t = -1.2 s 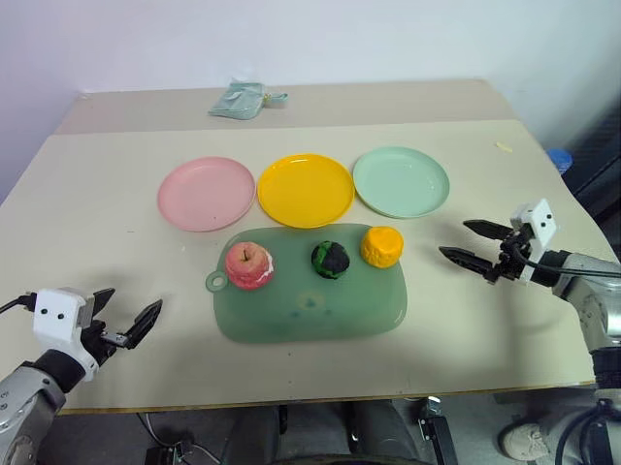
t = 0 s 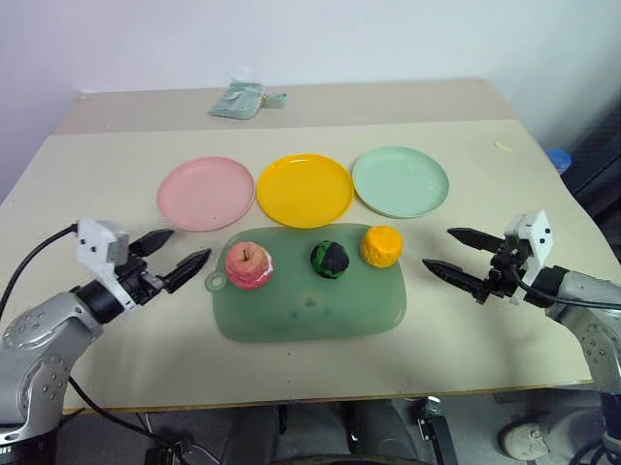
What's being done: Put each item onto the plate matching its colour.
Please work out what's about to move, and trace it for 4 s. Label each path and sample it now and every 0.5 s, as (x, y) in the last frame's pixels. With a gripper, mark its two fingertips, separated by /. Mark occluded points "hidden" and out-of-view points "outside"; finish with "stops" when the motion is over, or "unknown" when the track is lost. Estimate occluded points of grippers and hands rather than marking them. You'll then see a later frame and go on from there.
pink-red apple: (248, 265) (251, 265) (196, 201) (192, 192) stops
green and black ball: (330, 260) (330, 260) (330, 260) (330, 260) (327, 239) (371, 200) (393, 184) stops
yellow-orange lump: (381, 246) (381, 246) (381, 246) (381, 246) (381, 246) (381, 246) (361, 230) (326, 202) (306, 186)
left gripper: (175, 230)/(212, 249) (234, 241)/(259, 270) (182, 185)/(212, 201) (154, 164)/(194, 184) (218, 235)/(249, 270) (258, 272)/(283, 315) (247, 268)/(275, 307) (208, 246)/(245, 274) (188, 230)/(231, 249)
right gripper: (422, 260)/(446, 230) (379, 281)/(401, 242) (354, 273)/(376, 232) (312, 273)/(334, 233) (309, 247)/(323, 221) (349, 194)/(373, 177) (346, 177)/(374, 160) (308, 187)/(334, 166) (292, 186)/(318, 164)

